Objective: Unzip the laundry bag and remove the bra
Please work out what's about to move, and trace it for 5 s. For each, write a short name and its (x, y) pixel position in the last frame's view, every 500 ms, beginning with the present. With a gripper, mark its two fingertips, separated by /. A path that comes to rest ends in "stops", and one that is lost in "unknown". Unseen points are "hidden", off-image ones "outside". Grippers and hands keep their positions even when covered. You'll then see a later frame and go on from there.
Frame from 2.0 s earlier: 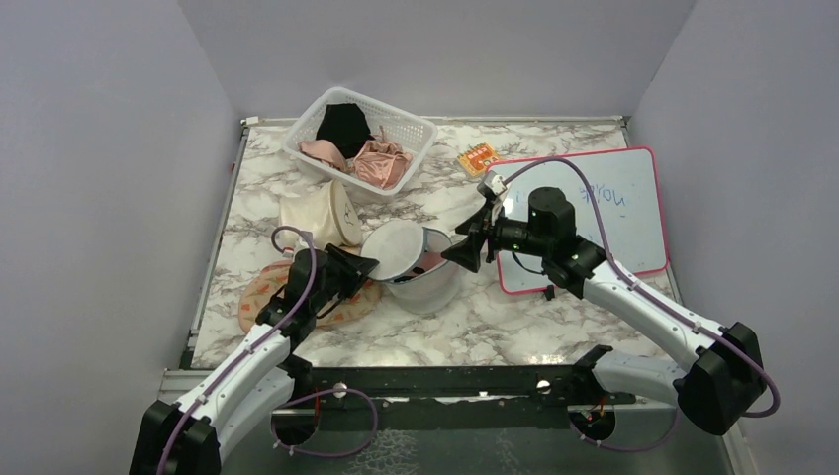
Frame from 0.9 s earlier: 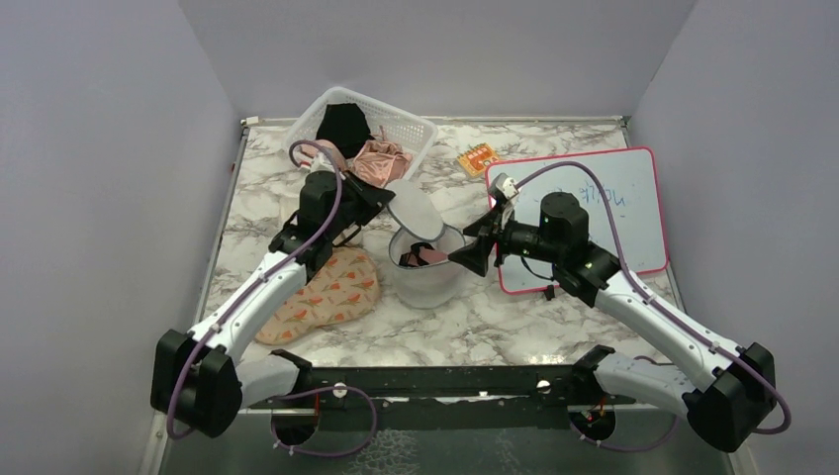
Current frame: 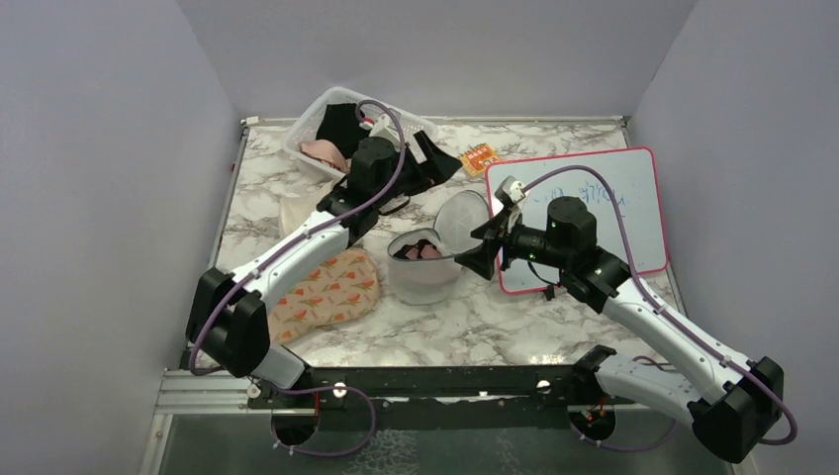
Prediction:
pink bra with black straps: (419, 253) (419, 255) (419, 256) (422, 261) (426, 266) (425, 271) stops
robot's left gripper: (433, 172)/(459, 161) (400, 213)/(427, 219) (401, 228)/(427, 235) (425, 244)/(435, 248) (418, 252)/(431, 259) (396, 261)/(415, 270) (406, 257)/(419, 264) (420, 249)/(428, 254) (418, 241)/(430, 249) (428, 249)/(439, 257) (425, 258)/(436, 267)
robot's right gripper: (455, 257)/(469, 234) (445, 261)/(459, 243) (428, 260)/(437, 246) (432, 281)/(435, 276) (432, 284)/(434, 280) (427, 300)/(429, 296) (422, 310)/(423, 305) (422, 309)/(423, 305) (425, 309)/(427, 305) (425, 310)/(427, 306) (426, 304)/(428, 299)

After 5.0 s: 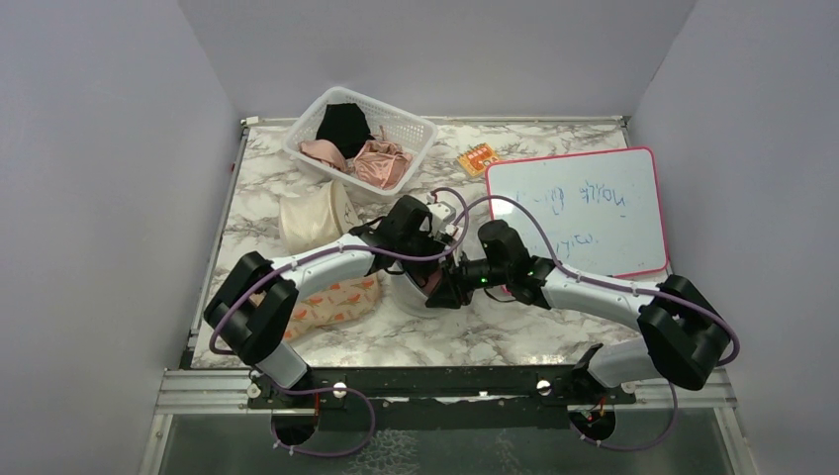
pink bra with black straps: (425, 277) (426, 273) (429, 269) (438, 225) (416, 177) (397, 143) (387, 162) stops
pale green bra: hidden hidden hidden (427, 276) (427, 276) (427, 276) (427, 276) (427, 276) (430, 278) (438, 285) (440, 287)
robot's left gripper: (425, 259)/(436, 267) (427, 258)/(430, 260) (432, 251)/(435, 253) (425, 198)/(428, 200) (394, 153)/(398, 153) (369, 118)/(373, 115) (346, 150)/(366, 140) (357, 181)/(377, 176) (424, 228)/(433, 231) (433, 271)/(441, 275) (422, 287)/(434, 296)
robot's right gripper: (426, 304)/(428, 299) (434, 291)/(442, 282) (451, 258)/(471, 241) (467, 250)/(487, 231) (465, 251)/(486, 232) (466, 253)/(487, 235) (469, 253)/(490, 234) (449, 262)/(469, 244) (441, 277)/(445, 273) (445, 305)/(448, 303) (442, 308)/(446, 305)

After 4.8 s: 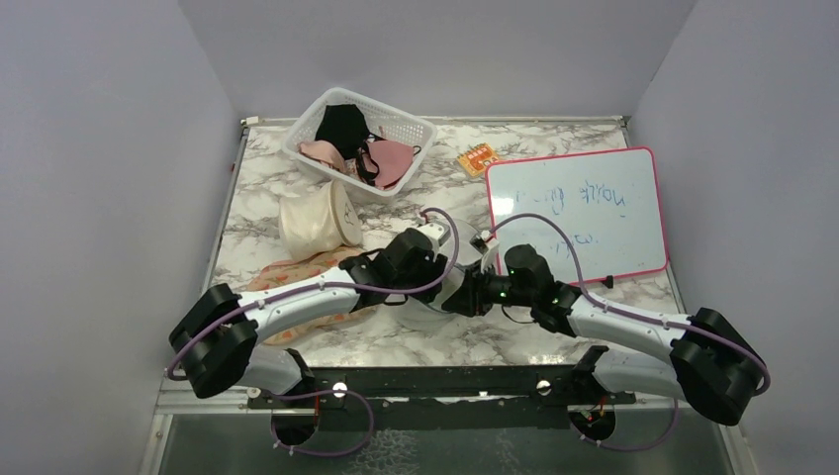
robot's left gripper: (426, 280)/(440, 287) (419, 280)/(438, 293) (416, 281)/(434, 291) (417, 295)/(428, 300) (419, 291)/(437, 299) (433, 286)/(445, 293) (431, 285)/(451, 294) (427, 283)/(456, 294) (438, 281)/(446, 285) (440, 274)/(444, 276) (436, 273)/(439, 275)
robot's right gripper: (442, 306)/(446, 303) (443, 309)/(447, 306) (451, 306)/(464, 302) (447, 286)/(468, 281) (454, 293)/(458, 292) (454, 297)/(455, 296) (453, 296)/(455, 296) (454, 298)/(455, 297) (454, 298)/(455, 297) (454, 297)/(455, 296) (458, 287)/(459, 287)

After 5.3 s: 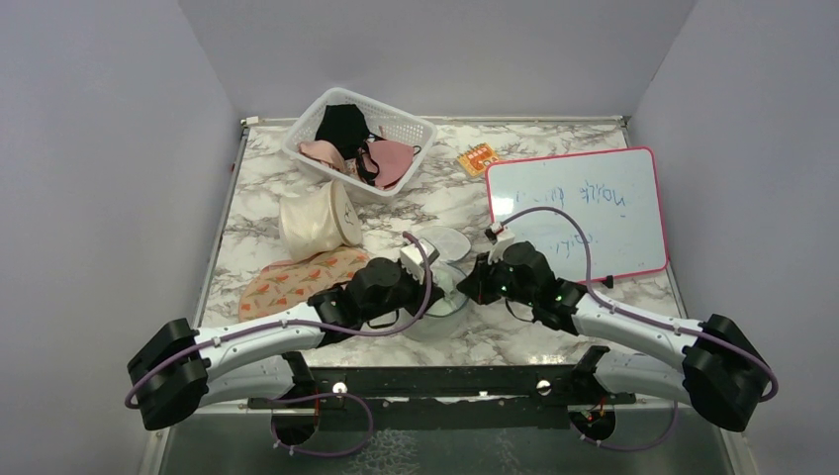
pale green bra: (443, 290) (446, 274) (447, 254) (434, 231) (401, 194) (399, 142) (389, 107) (380, 125) (375, 123) stops
robot's left gripper: (443, 290)/(446, 292) (454, 260)/(457, 263) (441, 235)/(444, 237) (423, 211)/(427, 213) (383, 169)/(388, 170) (387, 121)/(391, 121) (379, 88)/(394, 90) (355, 122)/(388, 127) (372, 102)/(407, 112) (383, 112)/(411, 129) (386, 130)/(393, 135)
robot's right gripper: (458, 284)/(460, 284) (456, 287)/(458, 286) (457, 287)/(459, 286) (449, 286)/(467, 278) (454, 268)/(478, 257) (458, 269)/(482, 258) (461, 271)/(485, 261) stops

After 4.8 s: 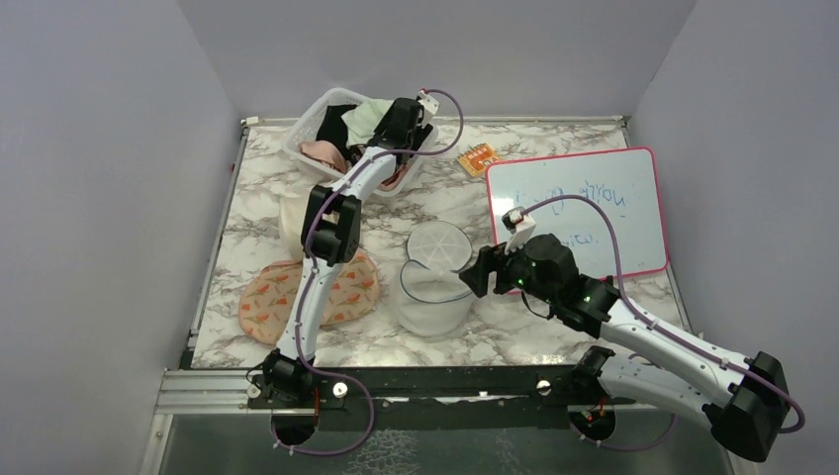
white mesh laundry bag: (435, 281) (435, 281) (435, 281) (435, 281) (435, 281) (435, 281) (435, 281) (435, 279) (437, 272) (439, 263) (440, 256)
pale green bra: (371, 121) (375, 126) (379, 131) stops
robot's left gripper: (383, 127)/(402, 140) (380, 139)/(383, 141) (363, 130)/(383, 141) (370, 189)/(402, 197) (368, 248)/(398, 253) (352, 227)/(387, 246) (344, 223)/(381, 244) (345, 224)/(383, 244) (346, 225)/(384, 244) (347, 225)/(384, 244) (364, 223)/(397, 238)
robot's right gripper: (461, 273)/(485, 263) (461, 274)/(485, 265) (460, 276)/(483, 266) (462, 277)/(486, 266) (431, 241)/(452, 228) (423, 228)/(444, 213) (423, 227)/(440, 214) (431, 224)/(436, 221) (438, 202)/(439, 201) (448, 181)/(450, 180) (448, 178)/(450, 176)

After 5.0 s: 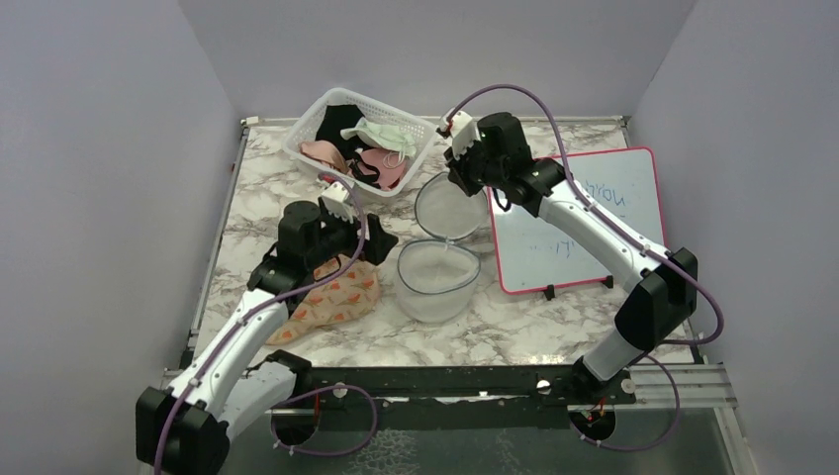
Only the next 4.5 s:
white mesh laundry bag: (440, 256) (439, 259) (438, 262) (430, 257) (421, 263) (418, 271) stops
robot's left gripper: (364, 222)/(398, 237) (413, 189)/(433, 206) (425, 188)/(432, 196) (410, 190)/(412, 192) (394, 212)/(396, 215) (415, 262)/(416, 266) (420, 269)/(426, 296) (416, 242)/(432, 276) (311, 144)/(362, 152) (272, 138)/(331, 152)
robot's right gripper: (448, 178)/(450, 177) (445, 186)/(446, 184) (439, 189)/(441, 188) (432, 198)/(445, 182) (447, 209)/(464, 192) (474, 205)/(496, 187) (476, 202)/(500, 184) (482, 204)/(511, 182) (493, 197)/(533, 172) (515, 181)/(558, 155)

